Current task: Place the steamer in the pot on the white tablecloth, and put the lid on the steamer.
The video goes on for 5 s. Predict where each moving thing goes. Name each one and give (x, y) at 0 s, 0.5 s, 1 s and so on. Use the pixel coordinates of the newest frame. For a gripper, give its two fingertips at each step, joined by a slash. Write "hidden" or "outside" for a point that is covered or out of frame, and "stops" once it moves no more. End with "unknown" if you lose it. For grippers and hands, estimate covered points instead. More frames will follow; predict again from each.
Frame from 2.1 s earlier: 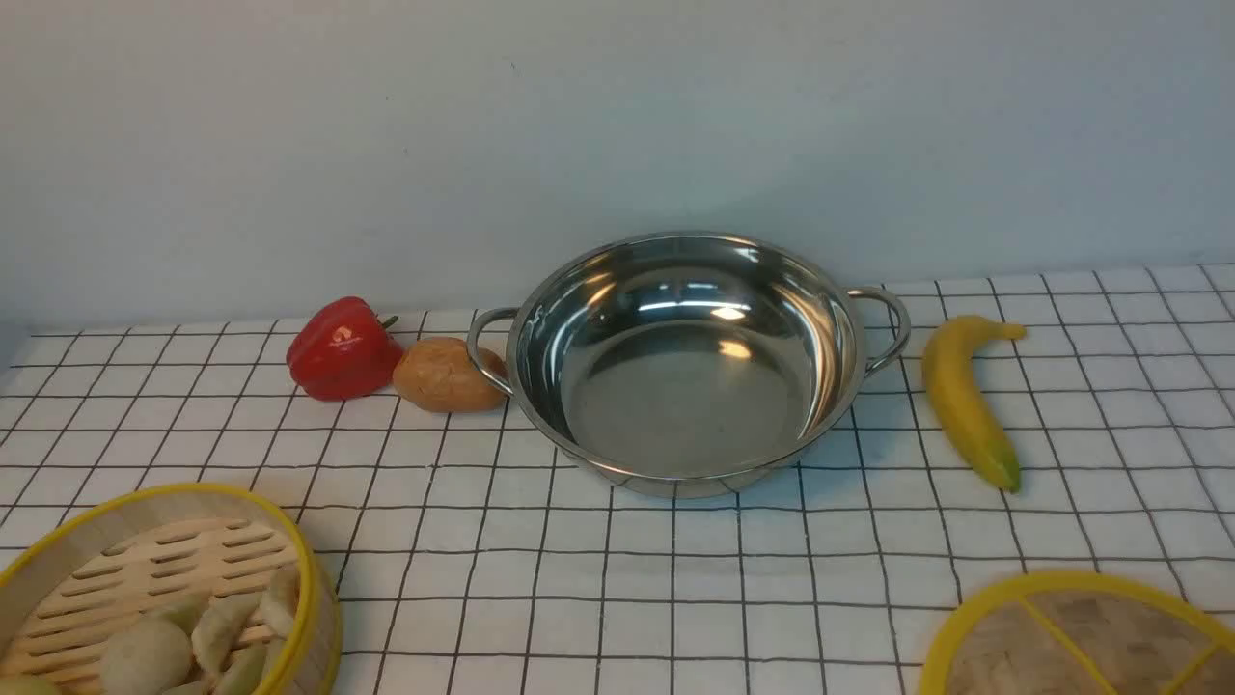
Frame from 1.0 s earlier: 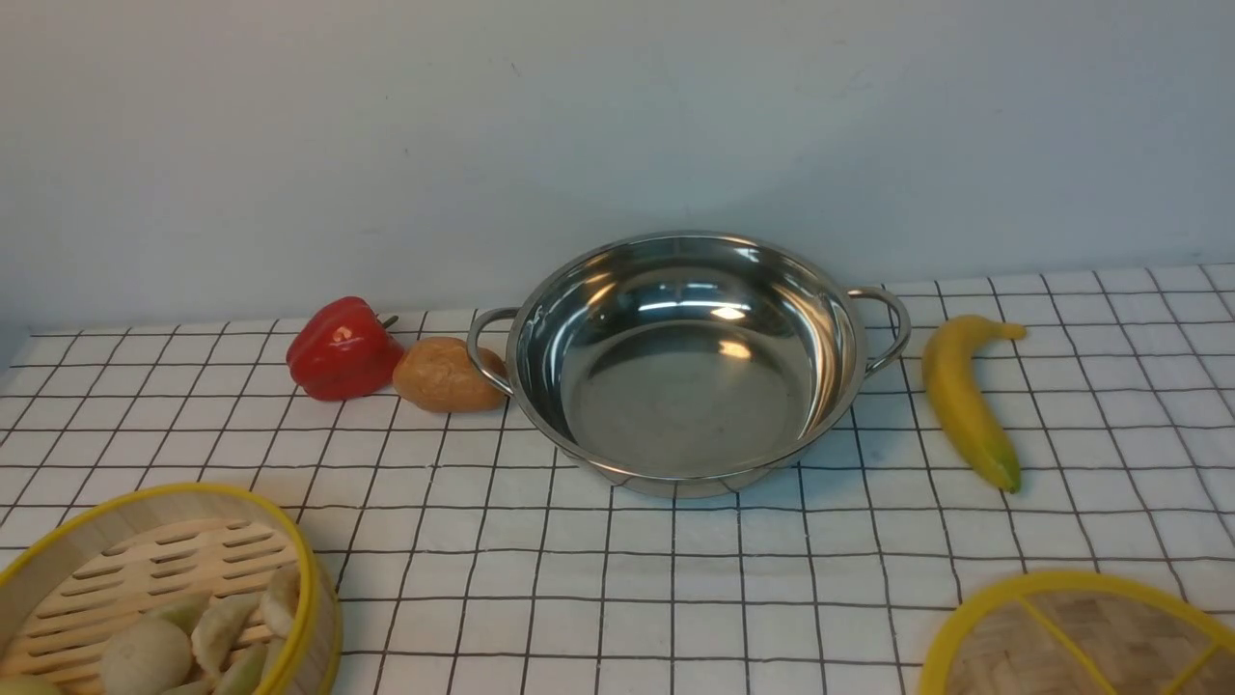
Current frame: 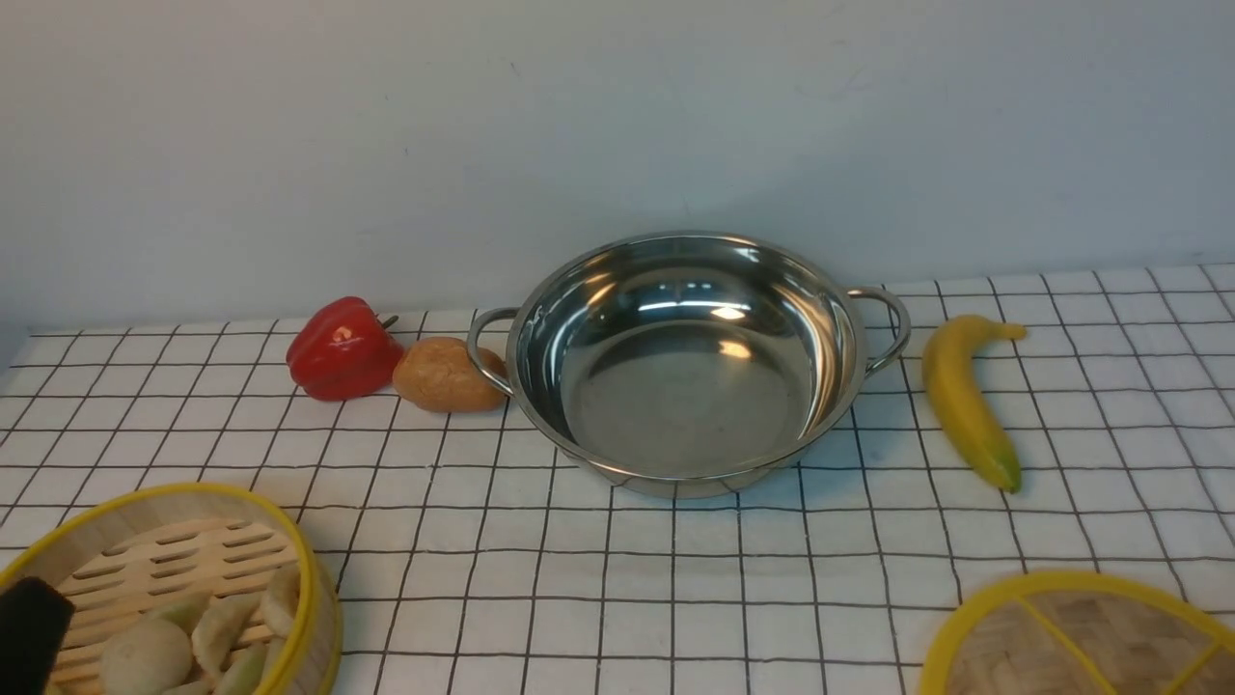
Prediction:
bamboo steamer with dumplings: (151, 629) (151, 629) (151, 629) (151, 629) (151, 629) (149, 628) (157, 565) (183, 407) (513, 257) (648, 305) (666, 340)
robot's left gripper: (9, 609)/(55, 607) (54, 545)/(109, 549) outside outside outside outside/(12, 599) (17, 569)/(21, 570) (25, 392)/(32, 391) (375, 226)/(381, 226) (552, 292)/(557, 293) (547, 294)/(564, 296)

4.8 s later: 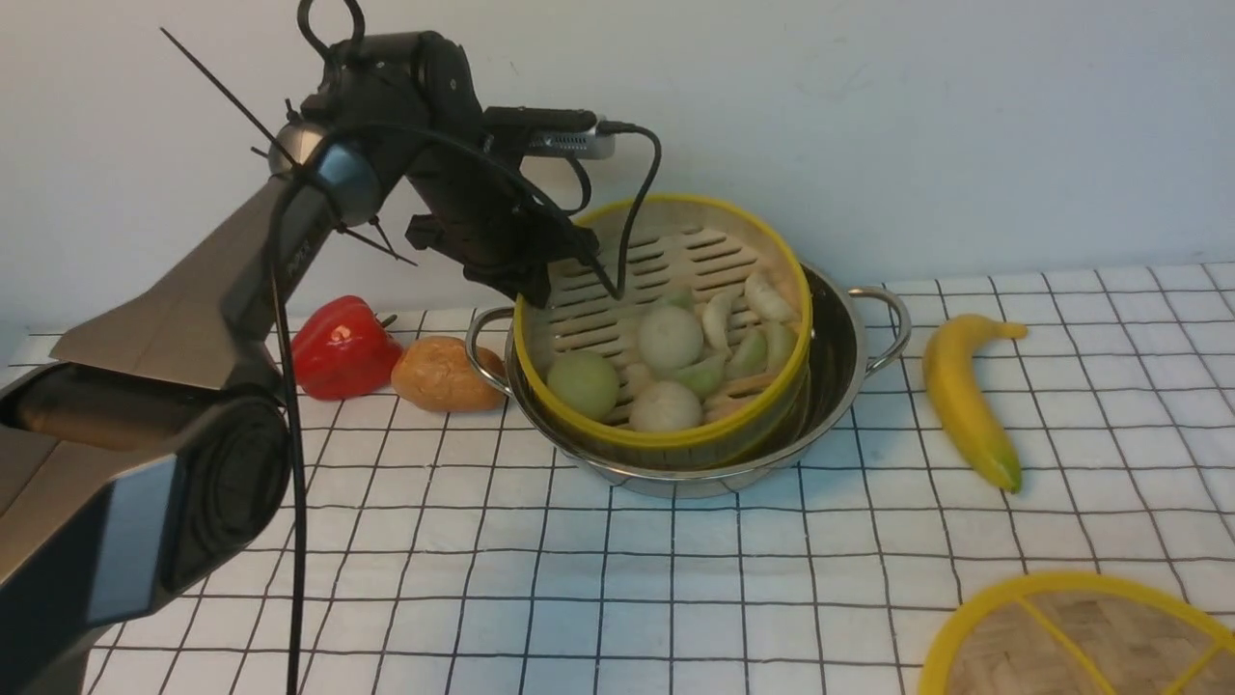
bamboo steamer with dumplings: (662, 334) (672, 349) stops
robot's left gripper: (540, 296)/(545, 297) (540, 277)/(592, 283) outside outside outside (50, 509)/(65, 510) outside outside outside stops

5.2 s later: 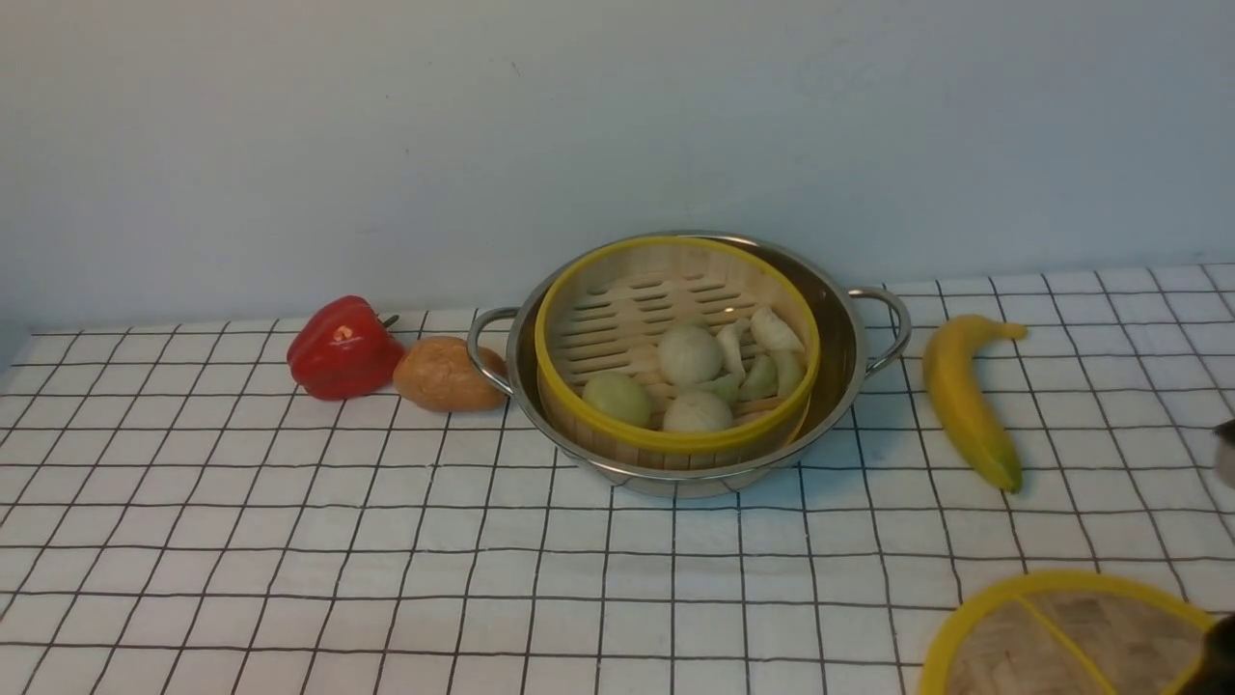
yellow-rimmed woven lid: (1096, 693) (1074, 610) (1052, 526) (916, 401) (723, 297) (700, 309) (681, 317) (675, 333) (684, 330) stops
robot's right gripper: outside outside/(1178, 688) (1159, 677)/(1183, 666) (921, 322)/(941, 308) (725, 234)/(740, 221) (712, 285)/(723, 270) (678, 289)/(687, 273) (667, 290)/(675, 274) (684, 282)/(694, 266) (684, 292)/(694, 278) (682, 296)/(691, 281)

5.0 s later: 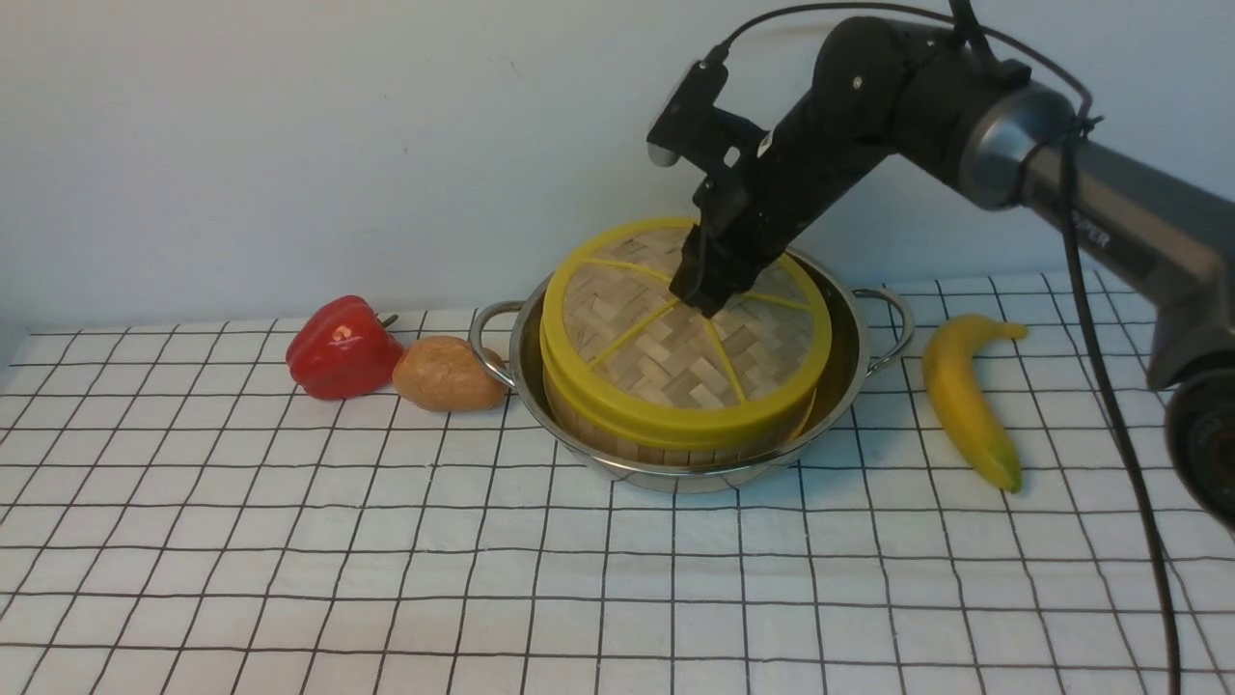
robot's right gripper: (682, 295)/(690, 280) (674, 295)/(682, 280) (654, 293)/(662, 278) (668, 283)/(676, 267) (661, 283)/(669, 268) (662, 285)/(670, 270) (663, 290)/(671, 275) (678, 160)/(721, 95) outside outside (1203, 13)/(1213, 11)

